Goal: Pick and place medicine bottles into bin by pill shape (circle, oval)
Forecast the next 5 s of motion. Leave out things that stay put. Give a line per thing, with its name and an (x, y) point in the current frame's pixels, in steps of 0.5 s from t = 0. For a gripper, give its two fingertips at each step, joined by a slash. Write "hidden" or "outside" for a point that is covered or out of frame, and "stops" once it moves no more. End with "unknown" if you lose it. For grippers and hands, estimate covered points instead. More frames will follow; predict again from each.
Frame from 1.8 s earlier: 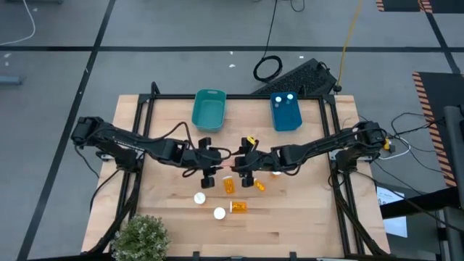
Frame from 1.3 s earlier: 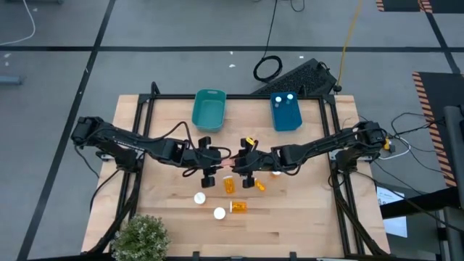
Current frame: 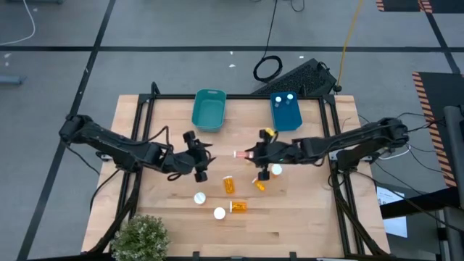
small pink bottle with white cap: (244, 154) (244, 154) (245, 153) (246, 152) (246, 152) (241, 152) (233, 153) (231, 154) (228, 153) stops
robot's left gripper: (213, 145)/(216, 156) (231, 144)/(234, 156) (248, 143)/(251, 157) (250, 147)/(252, 159) (251, 150)/(251, 157) (246, 150)/(247, 156) (236, 151)/(237, 157) (234, 152)/(235, 158) (229, 150)/(230, 156) (225, 150)/(226, 156) (224, 151)/(225, 156)
robot's right gripper: (245, 157)/(246, 152) (251, 153)/(251, 147) (248, 157)/(248, 151) (248, 156)/(248, 150) (248, 155)/(248, 149) (251, 158)/(253, 145) (250, 155)/(251, 142) (237, 159)/(236, 146) (231, 156)/(231, 144) (225, 158)/(226, 146) (224, 158)/(224, 148)

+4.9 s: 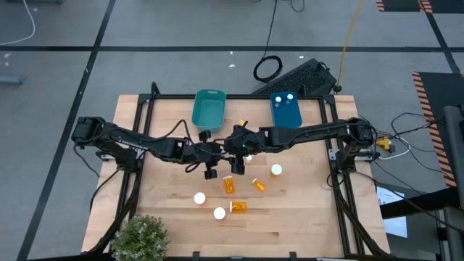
small pink bottle with white cap: (225, 153) (225, 153) (225, 154) hidden hidden hidden (275, 118) hidden hidden hidden hidden
robot's right gripper: (224, 158)/(225, 147) (224, 157)/(224, 148) (224, 156)/(224, 149) (224, 155)/(224, 150) (231, 154)/(231, 148) (256, 138)/(256, 132) (280, 108)/(282, 103) (288, 95)/(291, 91) (288, 103)/(291, 99) (287, 108)/(290, 104) (289, 109)/(292, 106)

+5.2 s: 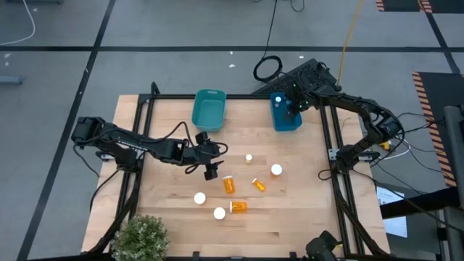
robot's right gripper: (288, 109)/(292, 106) (288, 109)/(292, 106) (288, 110)/(292, 106) (287, 109)/(291, 104) (288, 105)/(293, 100) (286, 111)/(291, 105) (280, 145)/(283, 137) (268, 177)/(271, 169) (257, 190)/(259, 180) (254, 186)/(257, 177) (254, 185)/(256, 178)

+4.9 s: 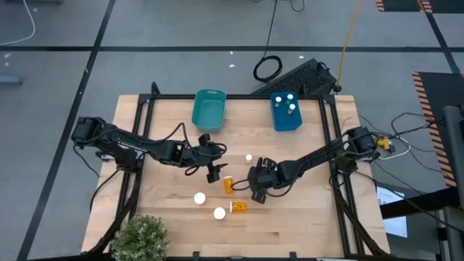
small orange bottle with white cap: hidden hidden hidden (254, 180) (256, 175) (258, 169) stops
robot's left gripper: (225, 151)/(228, 164) (225, 151)/(228, 164) (226, 151)/(229, 164) (231, 150)/(233, 164) (241, 157)/(242, 172) (250, 161)/(251, 177) (262, 163)/(264, 179) (262, 167)/(263, 175) stops
robot's right gripper: (254, 185)/(256, 177) (254, 183)/(256, 179) (253, 185)/(254, 180) (250, 185)/(249, 179) (253, 178)/(251, 171) (258, 171)/(257, 164) stops

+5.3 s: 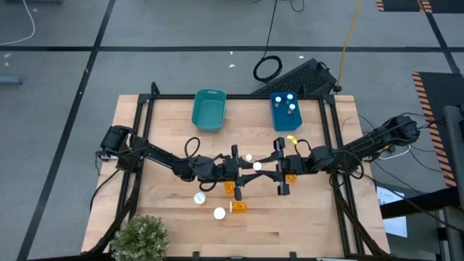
small orange bottle with white cap: (257, 166) (257, 166) (257, 165) (257, 165) (258, 166) (256, 161) (254, 155) (253, 154) (253, 154) (258, 149) (271, 129)
robot's left gripper: (262, 167)/(263, 174) (262, 165)/(263, 176) (262, 166)/(263, 172) (262, 166)/(263, 172) (262, 167)/(263, 173) (259, 158)/(260, 163) (255, 154)/(256, 159) (254, 153)/(255, 158) (254, 153)/(255, 158) (251, 149)/(255, 162) (248, 146)/(253, 159)
robot's right gripper: (256, 170)/(255, 163) (255, 169)/(255, 162) (255, 169)/(255, 162) (255, 168)/(255, 161) (261, 174)/(261, 157) (266, 161)/(270, 145) (255, 158)/(257, 145) (255, 157)/(257, 147) (256, 156)/(256, 151) (258, 154)/(258, 148) (272, 131)/(274, 125)

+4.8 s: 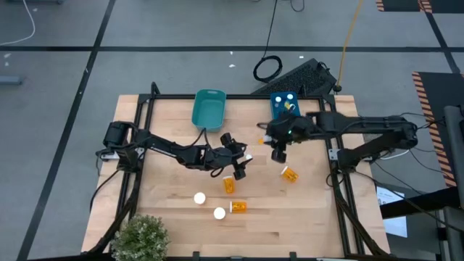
small orange bottle with white cap: (265, 140) (280, 112) hidden hidden hidden hidden hidden hidden hidden (281, 111) (281, 111)
robot's left gripper: (247, 146)/(253, 159) (248, 146)/(253, 160) (248, 147)/(253, 161) (248, 148)/(253, 161) (248, 148)/(253, 162) (248, 148)/(253, 162) (248, 148)/(253, 162) (248, 148)/(253, 162) (235, 144)/(240, 157) (231, 148)/(233, 161) (230, 147)/(232, 160)
robot's right gripper: (265, 142)/(266, 136) (280, 113)/(283, 108) (282, 109)/(284, 105) (278, 110)/(281, 106) (279, 111)/(281, 107) (279, 112)/(282, 108) (278, 111)/(282, 106) (276, 116)/(280, 108) (261, 144)/(264, 135) (253, 156)/(256, 147) (248, 160)/(249, 151)

